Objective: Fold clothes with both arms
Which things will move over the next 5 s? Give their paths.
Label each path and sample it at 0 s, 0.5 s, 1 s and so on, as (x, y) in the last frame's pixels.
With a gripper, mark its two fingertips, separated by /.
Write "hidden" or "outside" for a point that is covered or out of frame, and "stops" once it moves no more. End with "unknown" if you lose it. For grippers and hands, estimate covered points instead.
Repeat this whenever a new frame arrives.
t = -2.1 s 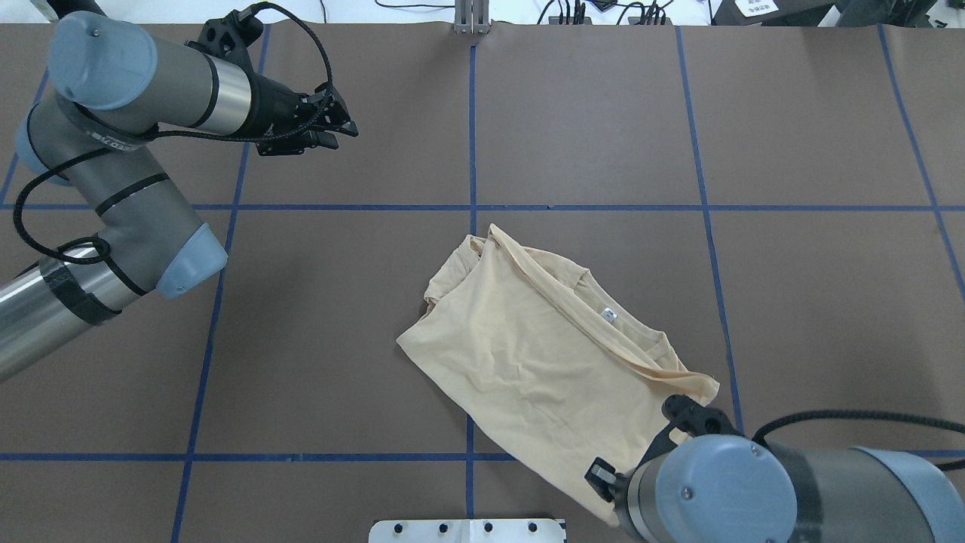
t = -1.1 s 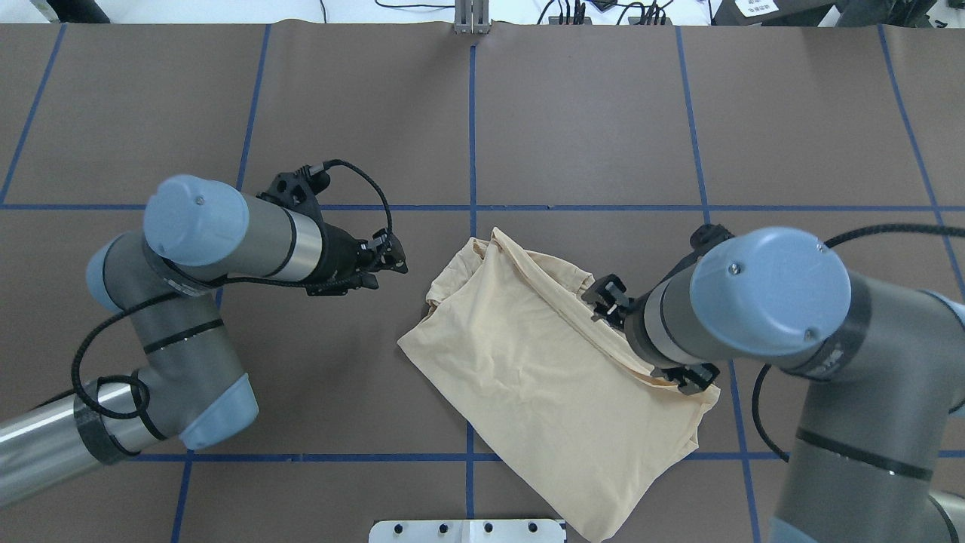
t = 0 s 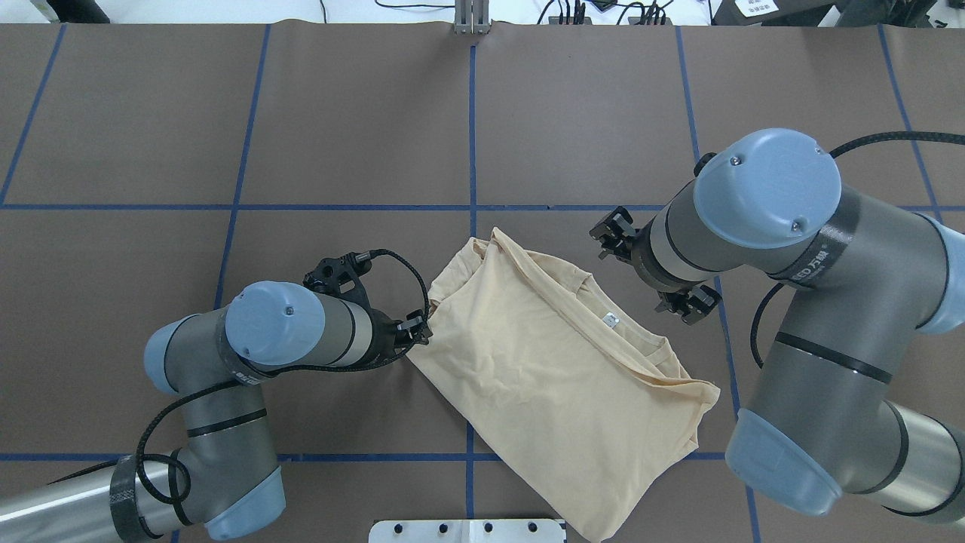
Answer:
cream T-shirt: (559, 377) (560, 377) (558, 375) (509, 333) (459, 291) (436, 271) stops
robot's left gripper: (394, 351)/(425, 337) (396, 351)/(422, 340) (406, 338)/(407, 338) (367, 259)/(368, 259) (368, 156)/(369, 156) (354, 134)/(379, 129) (309, 140)/(335, 134) stops
robot's right gripper: (607, 256)/(659, 304) (612, 258)/(664, 305) (614, 267)/(665, 313) (613, 267)/(664, 313) (602, 267)/(653, 313) (554, 289)/(600, 335) (516, 335)/(547, 389) (491, 339)/(511, 391) (490, 345)/(507, 391) (492, 354)/(507, 392) (495, 359)/(511, 398)

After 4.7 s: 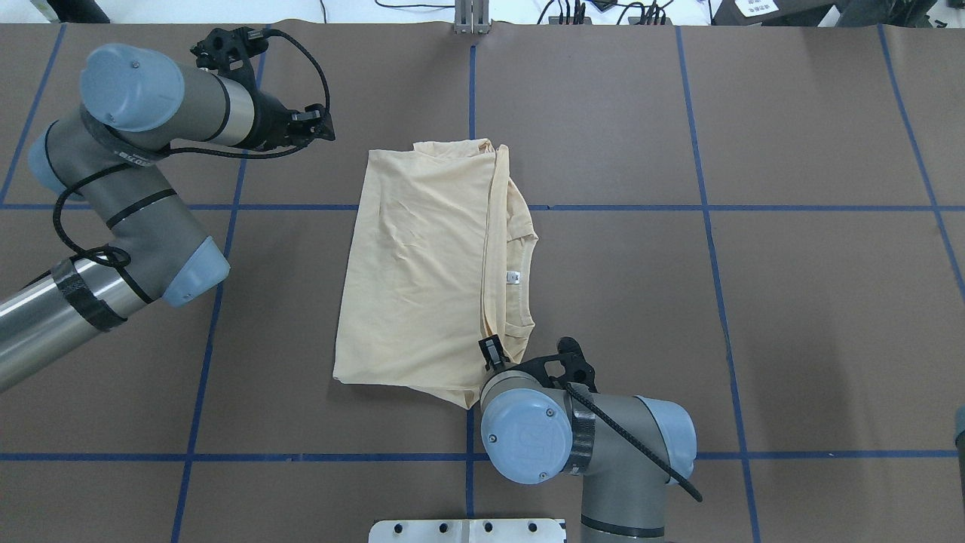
cream T-shirt: (436, 271) (436, 271) (436, 271) (436, 271) (436, 271) (436, 271) (437, 273) (440, 275) (446, 282) (452, 289) (456, 294)
robot's left gripper: (306, 141)/(332, 135) (307, 140)/(332, 134) (308, 138)/(334, 132) (308, 138)/(333, 131) (306, 138)/(333, 131) (306, 138)/(332, 132) (307, 137)/(333, 130) (307, 136)/(333, 130) (308, 137)/(334, 129) (323, 193)/(348, 180) (342, 338)/(364, 318)
robot's right gripper: (494, 356)/(510, 394) (495, 362)/(511, 401) (495, 368)/(509, 401) (494, 367)/(507, 399) (495, 364)/(498, 373) (495, 371)/(496, 373) (503, 377)/(504, 379) (509, 379)/(510, 381) (516, 379)/(517, 381) (533, 388)/(534, 391) (533, 396)/(534, 398)

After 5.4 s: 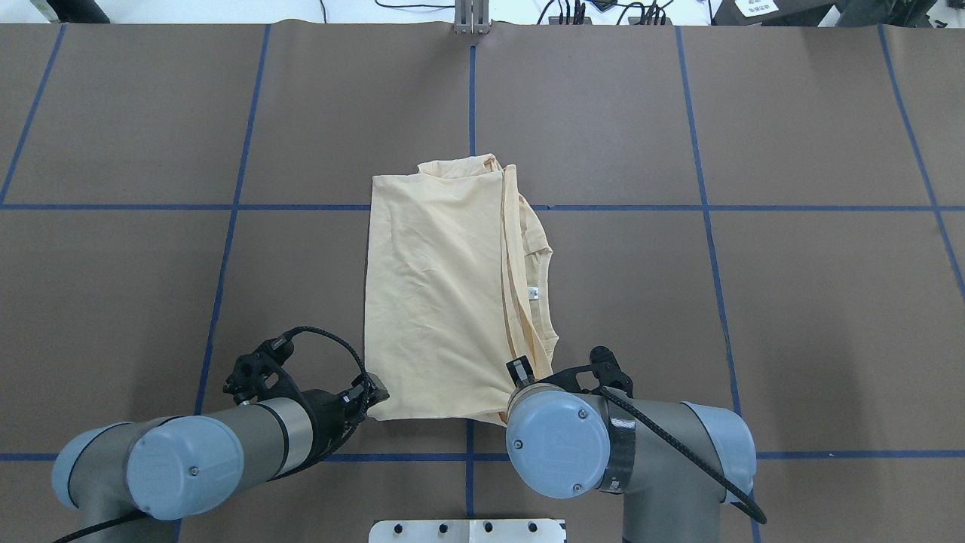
cream T-shirt: (457, 296) (457, 296) (457, 296) (457, 297) (456, 310) (457, 302) (459, 274) (454, 259) (448, 244) stops
robot's left gripper: (361, 410)/(384, 389) (369, 419)/(392, 399) (366, 420)/(388, 402) (379, 411)/(379, 411) (379, 424)/(380, 423) (386, 348)/(387, 347) (376, 249)/(376, 248) (369, 192)/(370, 191) (331, 141)/(353, 123) (300, 116)/(332, 94) (199, 105)/(248, 99)
robot's right gripper: (532, 399)/(533, 401) (531, 398)/(533, 400) (531, 398)/(532, 400) (531, 398)/(532, 400) (538, 395)/(540, 398) (546, 320)/(547, 323) (518, 242)/(519, 244) (511, 199)/(511, 201) (507, 119)/(522, 146) (528, 82)/(557, 126) (637, 81)/(683, 112)

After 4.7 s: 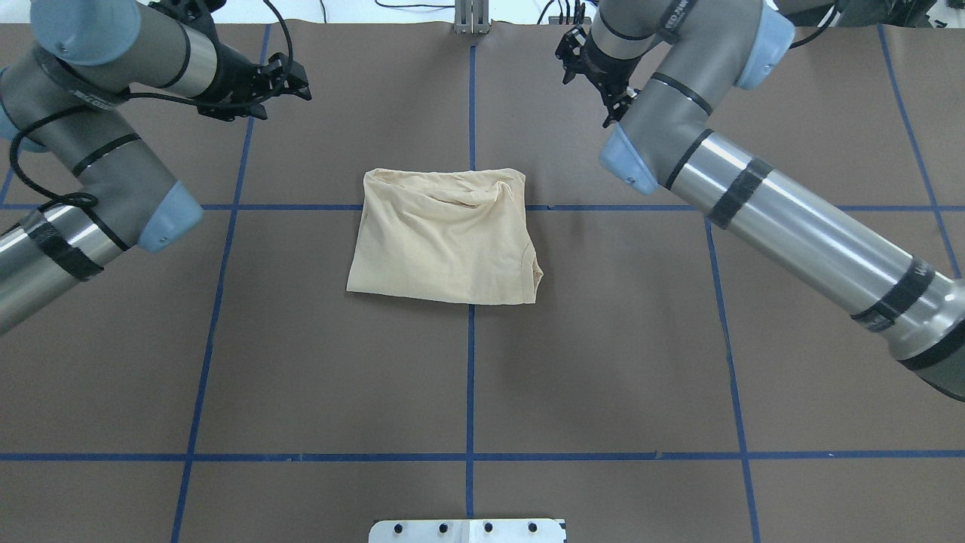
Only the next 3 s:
robot's left gripper: (267, 112)/(304, 96) (117, 94)/(171, 101) outside outside outside outside outside
robot's right gripper: (572, 83)/(608, 122) (711, 75)/(764, 100) (897, 116)/outside outside outside outside outside

